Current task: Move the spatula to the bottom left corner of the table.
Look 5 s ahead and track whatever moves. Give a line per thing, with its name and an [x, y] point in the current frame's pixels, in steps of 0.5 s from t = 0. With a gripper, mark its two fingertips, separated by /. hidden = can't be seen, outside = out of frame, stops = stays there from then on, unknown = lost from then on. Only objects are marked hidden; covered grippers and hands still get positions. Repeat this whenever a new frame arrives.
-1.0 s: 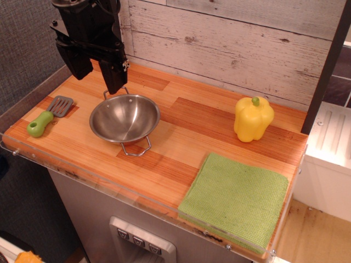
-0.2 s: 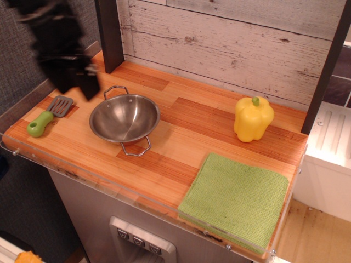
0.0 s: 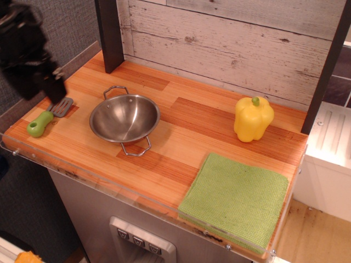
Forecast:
green-handled spatula: [50, 116] [51, 116] [55, 116] [58, 110] [59, 51] [156, 69] [195, 97] [198, 107] stops
black robot gripper: [31, 97]/[58, 101] [26, 116]/[54, 122] [39, 124]/[64, 132] [43, 119]/[58, 125] [46, 61]/[63, 67] [144, 81]/[161, 87] [182, 106]/[198, 113] [182, 113]/[208, 123] [171, 79]/[204, 90] [129, 43]/[162, 54] [121, 48]/[154, 59]

